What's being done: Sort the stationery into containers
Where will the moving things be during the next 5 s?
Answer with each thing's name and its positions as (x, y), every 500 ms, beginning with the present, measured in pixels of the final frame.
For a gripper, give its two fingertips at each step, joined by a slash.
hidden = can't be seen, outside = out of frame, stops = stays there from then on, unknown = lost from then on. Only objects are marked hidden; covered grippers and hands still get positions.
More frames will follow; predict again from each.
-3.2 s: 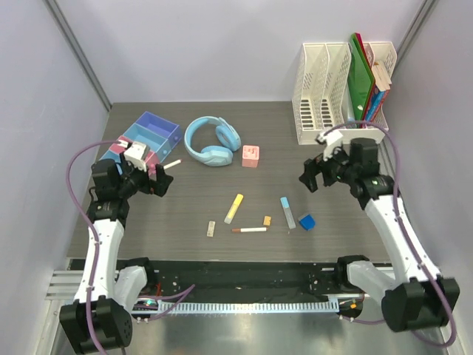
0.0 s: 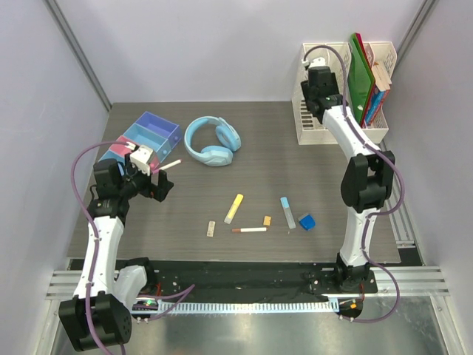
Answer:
light blue headphones: (213, 141) (213, 141) (213, 141) (213, 141) (213, 141) (213, 141) (213, 141) (215, 143) (218, 145) (222, 148) (226, 150)
robot's left gripper: (151, 171)/(173, 183) (151, 172)/(173, 183) (151, 172)/(173, 184) (152, 173)/(174, 184) (157, 176)/(176, 186) (157, 168)/(176, 178) (160, 152)/(180, 161) (161, 157)/(181, 167) (159, 161)/(180, 172) (162, 164)/(182, 175) (176, 157)/(193, 167)
robot's right gripper: (315, 102)/(332, 97) (310, 103)/(326, 100) (306, 117)/(322, 114) (305, 120)/(321, 117) (304, 120)/(323, 116) (300, 120)/(320, 115) (237, 138)/(252, 122) (222, 127)/(236, 112) (217, 135)/(230, 121) (232, 139)/(236, 136) (236, 147)/(243, 141)

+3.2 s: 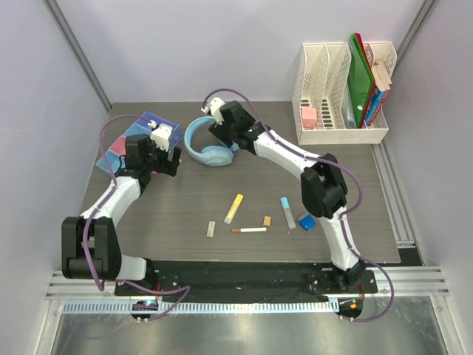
light blue headphones: (213, 141) (216, 144) (220, 146) (224, 149) (227, 152) (231, 150) (235, 146) (238, 142) (242, 139) (246, 135) (250, 131)
robot's left gripper: (157, 153)/(179, 162) (161, 160)/(181, 171) (160, 162)/(180, 174) (166, 166)/(185, 176) (187, 143)/(200, 153) (200, 146)/(208, 153) (209, 158)/(212, 161) (211, 162)/(214, 165) (210, 159)/(213, 165) (203, 164)/(204, 174) (202, 171)/(205, 182)
robot's right gripper: (229, 135)/(243, 119) (217, 127)/(231, 113) (224, 138)/(237, 127) (231, 144)/(237, 139) (241, 144)/(248, 137) (247, 143)/(253, 136) (248, 142)/(254, 134) (240, 152)/(255, 133) (231, 168)/(239, 145) (237, 170)/(240, 146) (236, 176)/(234, 153)

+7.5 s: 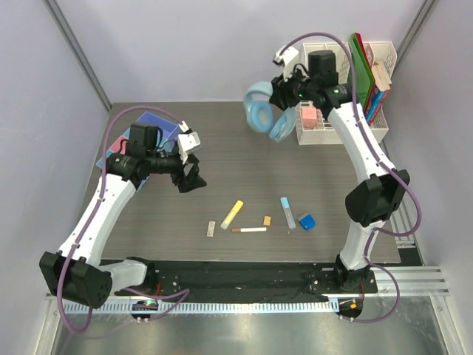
light blue headphones: (269, 112) (302, 103) (335, 93) (339, 98) (338, 106) (337, 108) (337, 106) (337, 104) stops
robot's left gripper: (200, 163)/(207, 183) (199, 167)/(206, 187) (198, 168)/(206, 188) (198, 168)/(205, 188) (198, 168)/(206, 188) (198, 168)/(206, 188) (198, 169)/(206, 189) stops
robot's right gripper: (269, 100)/(278, 91) (310, 69)/(323, 62) (340, 67)/(355, 64) (344, 81)/(358, 78) (336, 85)/(356, 81) (334, 81)/(361, 75) (341, 72)/(358, 68) (341, 67)/(363, 63) (335, 69)/(358, 62) (327, 112)/(327, 112) (321, 117)/(321, 117)

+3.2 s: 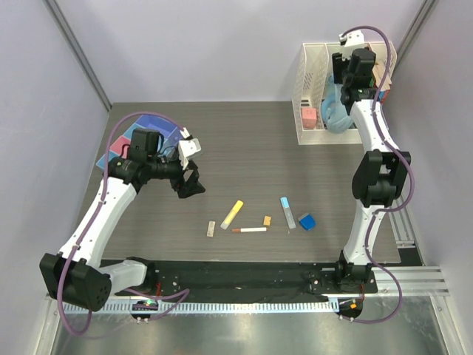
robot's left gripper: (198, 170)/(206, 189) (198, 170)/(206, 189) (198, 170)/(206, 189) (198, 170)/(205, 190) (197, 172)/(205, 192) (198, 173)/(206, 192) (198, 173)/(205, 192) (189, 165)/(202, 185) (168, 156)/(188, 170) (150, 128)/(174, 130) (151, 135)/(174, 132)
robot's right gripper: (341, 69)/(359, 66) (340, 64)/(362, 61) (336, 82)/(343, 78) (324, 118)/(324, 118) (323, 111)/(323, 111) (323, 104)/(323, 104) (330, 99)/(330, 98) (311, 113)/(333, 96) (284, 169)/(299, 151) (278, 169)/(295, 149) (279, 173)/(295, 154)

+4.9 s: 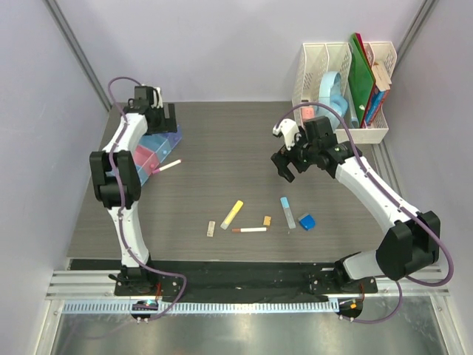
blue, pink and purple organizer tray: (140, 150) (140, 150) (140, 150) (162, 151) (194, 150) (213, 148) (225, 149) stops
white marker with pink cap: (167, 166) (167, 166) (167, 166) (172, 170) (178, 176) hidden hidden (178, 176) stops
robot's left gripper: (152, 133)/(175, 130) (148, 133)/(170, 129) (151, 136)/(171, 133) (180, 143)/(199, 145) (213, 150)/(231, 156) (237, 148)/(254, 156) (244, 150)/(261, 160) (239, 114)/(259, 126) (173, 148)/(187, 170) (176, 168)/(181, 191) (177, 173)/(181, 194)
robot's right gripper: (279, 173)/(295, 154) (278, 171)/(294, 152) (277, 171)/(293, 152) (275, 172)/(291, 153) (276, 169)/(293, 150) (278, 167)/(297, 148) (279, 166)/(297, 148) (281, 166)/(300, 148) (283, 168)/(302, 149) (285, 169)/(304, 149) (285, 172)/(304, 153)

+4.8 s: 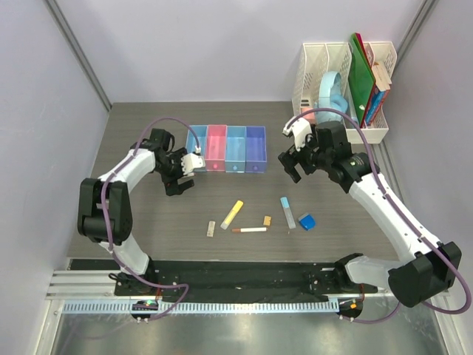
white marker with pink cap: (178, 176) (178, 176) (179, 177) (181, 180) (181, 188) (186, 173) (192, 134) (195, 140) (195, 147) (195, 147) hidden
robot's left gripper: (177, 171)/(181, 193) (177, 174)/(181, 194) (177, 177)/(181, 194) (179, 180)/(180, 186) (180, 182)/(180, 183) (188, 168)/(189, 169) (193, 128)/(194, 128) (195, 142)/(197, 142) (194, 143)/(202, 143) (201, 140)/(208, 142) (220, 182)/(225, 188)
robot's right gripper: (285, 169)/(305, 150) (286, 179)/(303, 159) (286, 187)/(301, 166) (284, 188)/(299, 166) (283, 188)/(297, 166) (283, 188)/(298, 166) (284, 187)/(299, 164) (284, 188)/(299, 166) (279, 209)/(289, 185) (271, 242)/(272, 218) (265, 255)/(263, 233)

